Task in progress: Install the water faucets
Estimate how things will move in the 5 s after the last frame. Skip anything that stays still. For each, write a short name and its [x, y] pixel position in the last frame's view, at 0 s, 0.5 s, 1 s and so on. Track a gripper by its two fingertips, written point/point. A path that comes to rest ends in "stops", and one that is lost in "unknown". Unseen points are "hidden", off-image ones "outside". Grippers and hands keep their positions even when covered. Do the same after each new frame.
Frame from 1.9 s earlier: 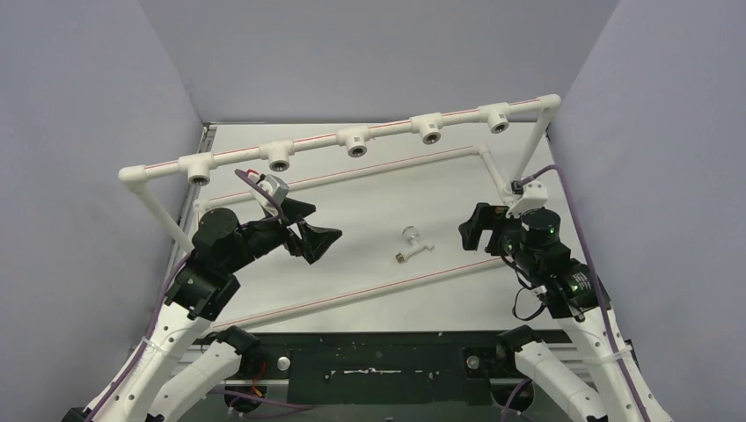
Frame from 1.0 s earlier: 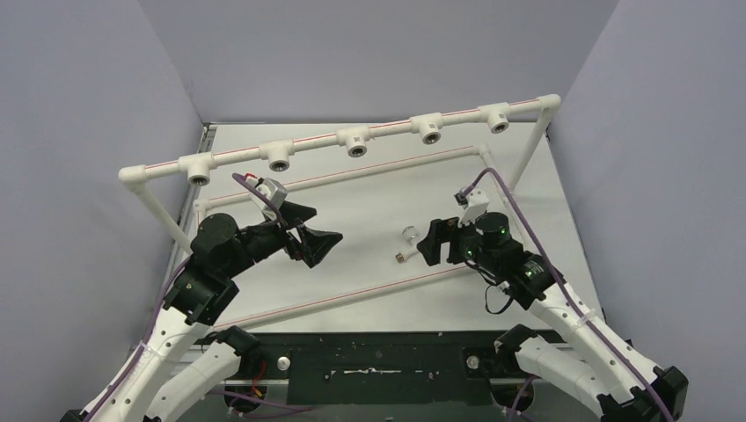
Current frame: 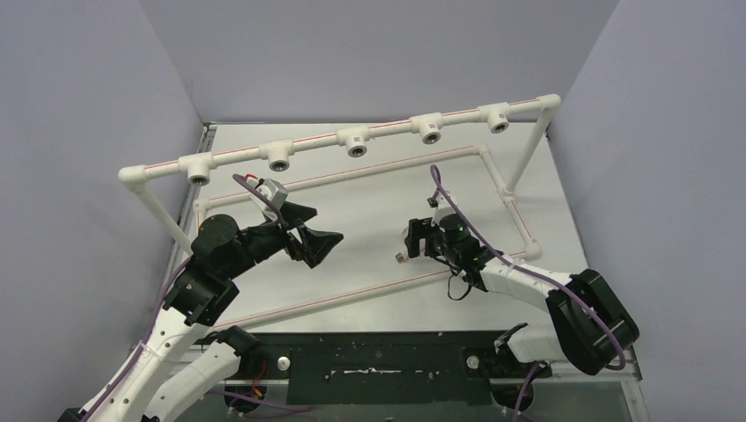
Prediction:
white faucet with chrome knob: [413, 245] [413, 245] [411, 246] [410, 248] [403, 246] [383, 259] [368, 263] [362, 262] stops
robot's left gripper: [318, 210]/[343, 233] [319, 210]/[344, 233] [319, 210]/[344, 233] [318, 209]/[344, 231] [315, 225]/[339, 243] [321, 249]/[344, 261] [329, 264]/[349, 272] [339, 271]/[352, 274] [346, 271]/[352, 272] stops
robot's right gripper: [406, 241]/[434, 234] [401, 238]/[427, 232] [397, 240]/[417, 233] [401, 240]/[412, 236] [398, 236]/[410, 232] [377, 251]/[390, 248] [361, 253]/[375, 251] [355, 249]/[370, 249] [351, 249]/[366, 249] [349, 248]/[365, 249] [360, 248]/[388, 245]

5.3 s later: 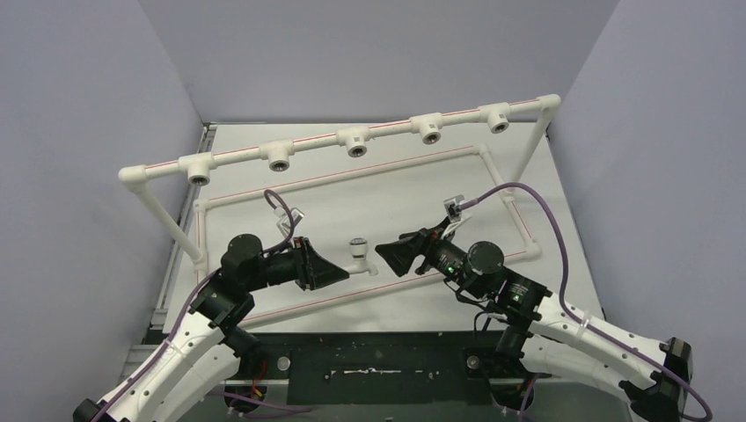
white faucet with chrome knob: [358, 260] [361, 255] [362, 256] [362, 256] [363, 257] [370, 253] [384, 222] [385, 190] [388, 164] [391, 154] [392, 145]
robot's left gripper: [345, 271]/[349, 273] [348, 267]/[349, 271] [350, 268]/[350, 272] [351, 268]/[350, 272] [352, 269]/[351, 273] [349, 253]/[353, 264] [296, 208]/[322, 221] [220, 165]/[264, 169] [186, 131]/[239, 124] [186, 102]/[240, 92] [176, 108]/[218, 94]
robot's right gripper: [377, 246]/[400, 236] [376, 270]/[382, 251] [370, 273]/[370, 261] [370, 272]/[369, 260] [369, 268]/[369, 264] [377, 266]/[377, 261] [390, 233]/[394, 228] [392, 199]/[398, 196] [390, 172]/[397, 169] [390, 161]/[397, 159] [388, 155]/[396, 153]

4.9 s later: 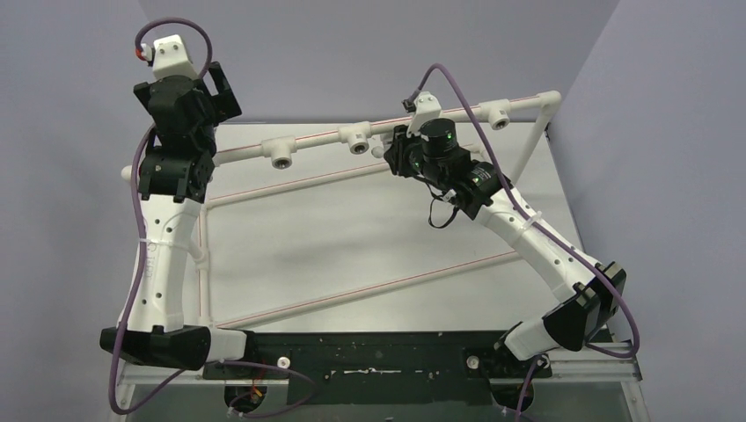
white faucet with chrome knob: [390, 147] [401, 135] [433, 126] [466, 127] [460, 151] [427, 186] [388, 212] [378, 216] [364, 226] [345, 242] [332, 246]
white pipe frame with five sockets: [345, 200] [356, 196] [383, 190] [406, 191] stops
robot's left gripper: [176, 102]/[220, 89] [195, 134]/[231, 122] [227, 137]/[259, 130] [269, 158]/[298, 157] [243, 165]/[278, 160] [207, 158]/[247, 149] [229, 170]/[268, 168] [240, 145]/[280, 147] [256, 142]/[293, 147] stops
robot's right gripper: [388, 156]/[396, 154] [398, 147]/[405, 145] [430, 130]/[438, 130] [459, 127]/[467, 127] [456, 163]/[463, 164] [422, 202]/[429, 201] [391, 223]/[396, 218] [382, 228]/[387, 223] [374, 238]/[379, 232] [357, 254]/[363, 247] [339, 259]/[346, 251]

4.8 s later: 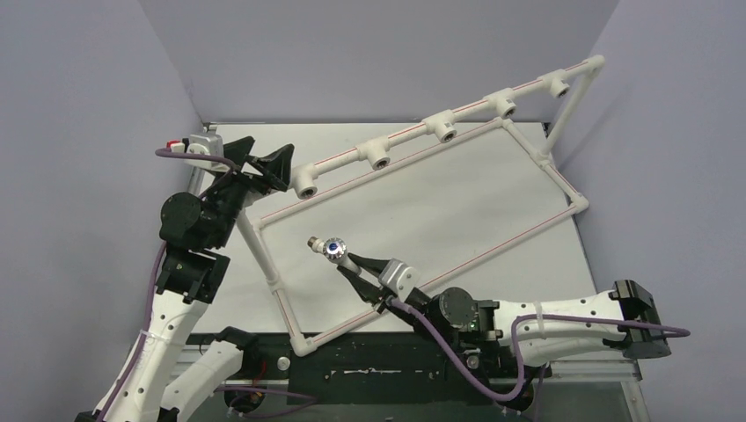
white faucet with chrome knob: [333, 253] [329, 236] [321, 226] [315, 220] [312, 217] [312, 216] [318, 212] [323, 211] stops
robot's right gripper: [340, 263]/[346, 254] [334, 245]/[342, 238] [325, 238]/[333, 231] [322, 231]/[330, 224] [318, 227]/[327, 221] [317, 227]/[326, 222] [317, 224]/[327, 220] [320, 222]/[329, 219] stops

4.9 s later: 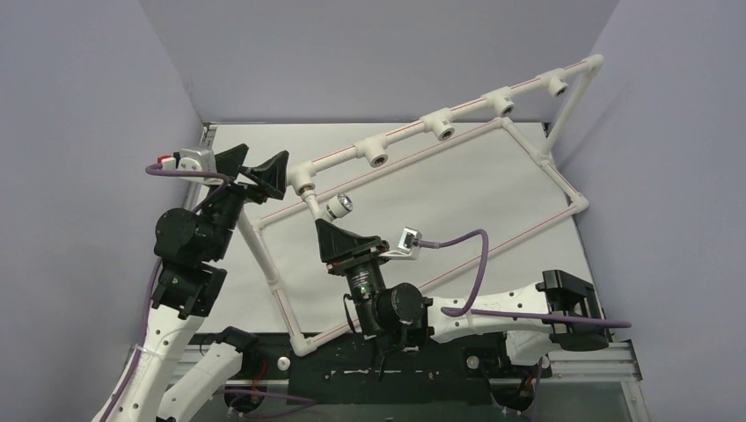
robot's left gripper: [248, 145]/[286, 151] [245, 145]/[282, 150] [244, 145]/[281, 151] [245, 146]/[281, 152] [245, 145]/[281, 151] [242, 143]/[278, 148] [240, 137]/[276, 141] [241, 135]/[277, 139] [246, 134]/[281, 136] [231, 137]/[268, 131] [223, 140]/[261, 133]
robot's right gripper: [321, 219]/[326, 221] [317, 218]/[320, 222] [317, 218]/[319, 222] [316, 218]/[323, 229] [318, 221]/[329, 229] [342, 218]/[359, 212] [340, 230]/[364, 197] [328, 252]/[333, 216] [317, 231]/[307, 211] [314, 214]/[305, 198] [306, 205]/[304, 199]

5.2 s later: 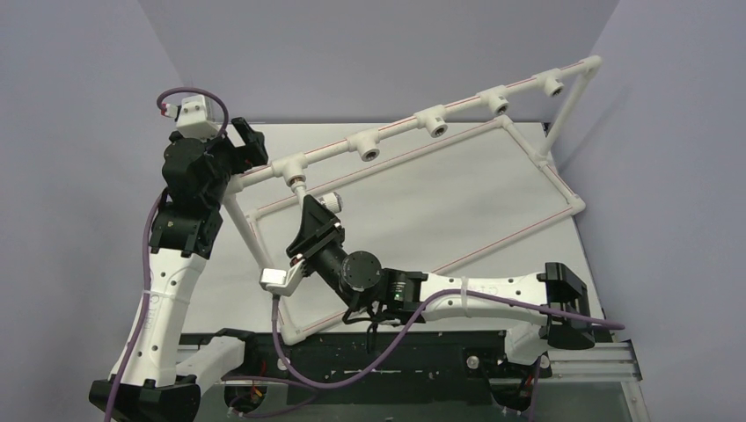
white faucet with chrome knob: [316, 204] [314, 207] [309, 211] [304, 216] stops
robot's left gripper: [222, 141]/[261, 134] [224, 143]/[261, 135] [224, 145]/[262, 138] [215, 153]/[248, 142] [218, 153]/[250, 142] [220, 153]/[252, 143] [220, 153]/[252, 143] [226, 154]/[256, 144] [233, 155]/[261, 146] stops
robot's right gripper: [305, 206]/[304, 199] [302, 207]/[309, 200] [302, 208]/[315, 203] [303, 209]/[314, 208] [304, 207]/[309, 210] [304, 205]/[316, 214] [323, 208]/[348, 212] [311, 205]/[353, 176] [303, 252]/[305, 212] [314, 238]/[299, 216] [312, 218]/[300, 203]

